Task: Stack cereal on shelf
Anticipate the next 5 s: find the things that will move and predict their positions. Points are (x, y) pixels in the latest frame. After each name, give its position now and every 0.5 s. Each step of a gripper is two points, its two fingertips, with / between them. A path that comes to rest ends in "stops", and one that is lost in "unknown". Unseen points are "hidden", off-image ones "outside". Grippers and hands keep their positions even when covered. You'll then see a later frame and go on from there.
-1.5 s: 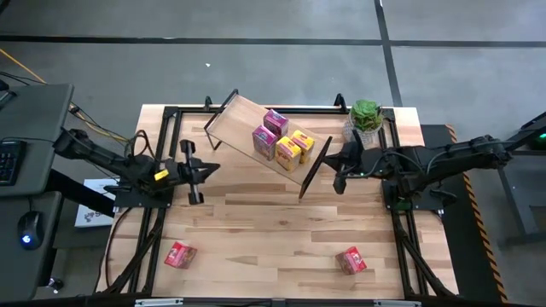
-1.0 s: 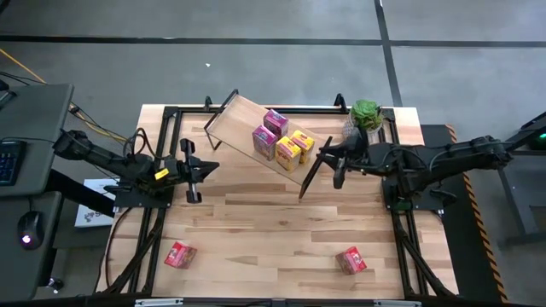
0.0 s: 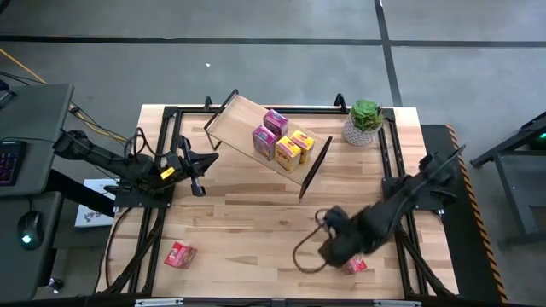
pink cereal box: (351, 261) hidden hidden hidden hidden hidden hidden (264, 207) (238, 129) (242, 139) (251, 185)
robot's left gripper: (218, 155)/(218, 155) (222, 159)/(222, 159) (222, 159)/(222, 159) (222, 160)/(222, 160) (222, 160)/(222, 160) (222, 159)/(222, 160) (203, 162)/(203, 162) (192, 169)/(192, 169) (193, 170)/(193, 170) (197, 152)/(199, 157) (203, 155)/(206, 178)
robot's right gripper: (330, 245)/(345, 232) (343, 253)/(360, 244) (341, 259)/(357, 249) (342, 264)/(359, 255) (342, 264)/(360, 258) (345, 269)/(357, 263) (327, 277)/(333, 271) (264, 225)/(268, 214) (248, 120)/(254, 111) (245, 143)/(247, 133) (265, 195)/(265, 185)

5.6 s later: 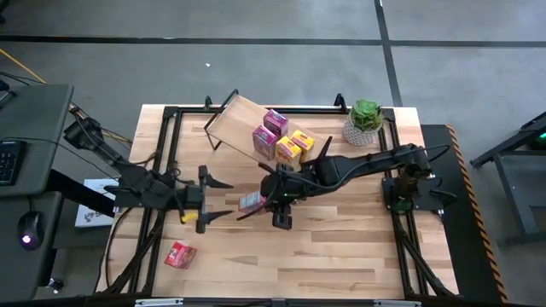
pink cereal box: (255, 203) (253, 208) (248, 205) (246, 203) (237, 191) (222, 159) (225, 120) (240, 107) (244, 109) (245, 112) (244, 116)
robot's left gripper: (234, 187)/(233, 210) (240, 191)/(240, 212) (246, 195)/(244, 215) (248, 193)/(247, 209) (241, 190)/(240, 200) (213, 154)/(216, 163) (221, 121)/(226, 129) (237, 109)/(241, 114) (241, 111)/(247, 117) (241, 115)/(247, 121) (239, 117)/(247, 124)
robot's right gripper: (266, 207)/(267, 197) (262, 214)/(263, 205) (258, 209)/(259, 200) (257, 211)/(257, 201) (263, 214)/(263, 196) (289, 206)/(290, 187) (300, 187)/(305, 169) stops

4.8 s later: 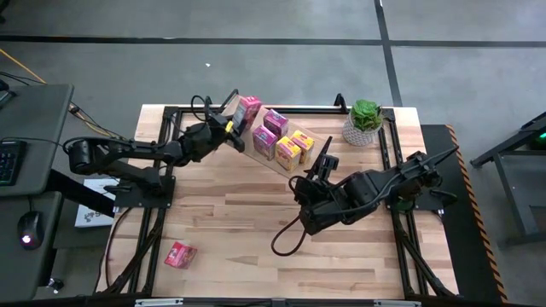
pink cereal box: (246, 114) (241, 118) (237, 121) (235, 123) (235, 123) (235, 123) (235, 123) (236, 121) (239, 117) (241, 115) (242, 113)
robot's left gripper: (239, 115)/(247, 122) (239, 118)/(248, 127) (233, 122)/(243, 131) (230, 119)/(240, 128) (225, 112)/(235, 121) (216, 124)/(222, 133) (232, 144)/(232, 145) (229, 134)/(229, 134) (229, 126)/(229, 126) (229, 120)/(229, 120) (231, 118)/(231, 118)

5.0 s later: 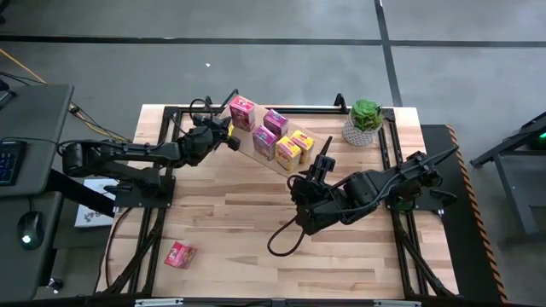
robot's left gripper: (231, 118)/(231, 118) (227, 140)/(227, 140) (225, 162)/(225, 162) (222, 169)/(222, 169) (223, 170)/(223, 170) (222, 169)/(222, 169) (223, 167)/(223, 167) stops
robot's right gripper: (294, 192)/(300, 174) (300, 190)/(305, 172) (306, 191)/(312, 173) (335, 187)/(343, 173) (318, 193)/(321, 176) (315, 162)/(319, 155) (314, 157)/(314, 157) (306, 152)/(306, 152) (307, 151)/(307, 151) (307, 151)/(307, 151) (319, 110)/(319, 110)

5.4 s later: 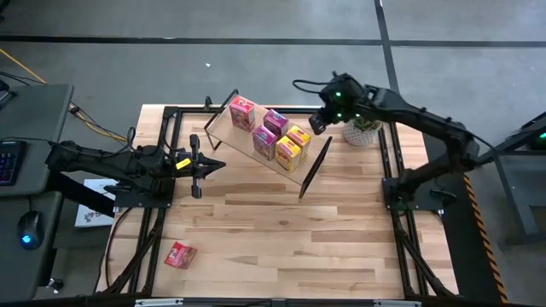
robot's left gripper: (226, 164)/(226, 164) (226, 164)/(226, 164) (226, 164)/(226, 164) (226, 164)/(226, 164) (226, 164)/(226, 164) (226, 164)/(226, 165) (227, 165)/(227, 165) (230, 159)/(231, 161) (224, 151)/(226, 169) (222, 189)/(221, 209) (216, 220)/(210, 242)
robot's right gripper: (312, 117)/(312, 117) (299, 125)/(299, 125) (296, 130)/(296, 130) (294, 132)/(294, 132) (299, 127)/(299, 127) (322, 138)/(322, 138) (318, 172)/(318, 172) (311, 175)/(311, 175) (310, 166)/(311, 156) stops

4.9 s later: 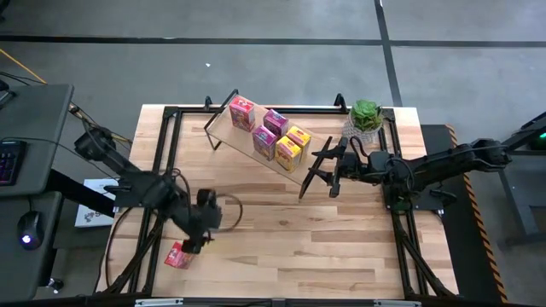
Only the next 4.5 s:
pink cereal box: (180, 255) (180, 255) (180, 255) (180, 255) (180, 254) (181, 253) (185, 243) (214, 172) (227, 142) (235, 133)
robot's left gripper: (219, 217)/(214, 238) (193, 224)/(199, 243) (171, 245)/(184, 258) (171, 246)/(186, 258) (171, 245)/(187, 256) (175, 245)/(187, 253) (184, 241)/(189, 247) (216, 165)/(217, 175) (229, 134)/(228, 143) (232, 131)/(230, 140)

